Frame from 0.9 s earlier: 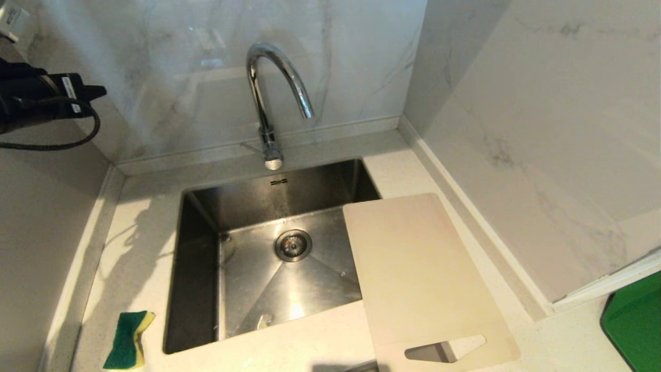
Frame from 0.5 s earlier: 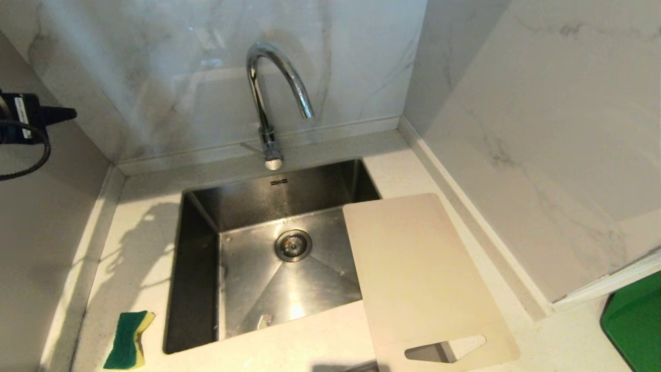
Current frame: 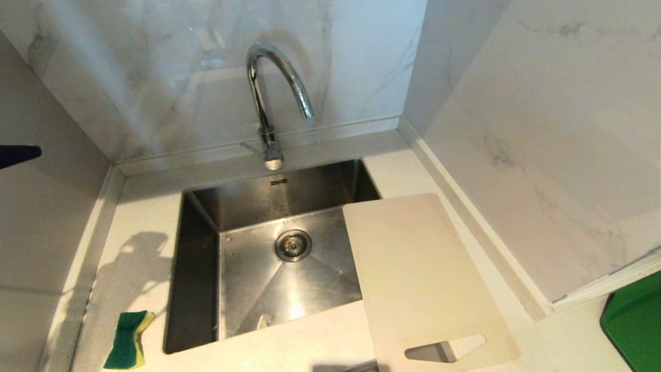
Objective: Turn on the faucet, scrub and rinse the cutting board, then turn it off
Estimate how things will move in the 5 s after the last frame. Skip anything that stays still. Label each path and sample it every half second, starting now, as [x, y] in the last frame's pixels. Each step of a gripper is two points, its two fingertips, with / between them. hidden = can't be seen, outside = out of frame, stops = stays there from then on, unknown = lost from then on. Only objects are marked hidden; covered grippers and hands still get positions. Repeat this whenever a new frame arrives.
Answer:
robot's left gripper: [33, 156]/[34, 156] [28, 215]/[29, 215] [40, 270]/[41, 270] [52, 323]/[53, 323] [49, 366]/[50, 366] outside outside outside outside outside outside

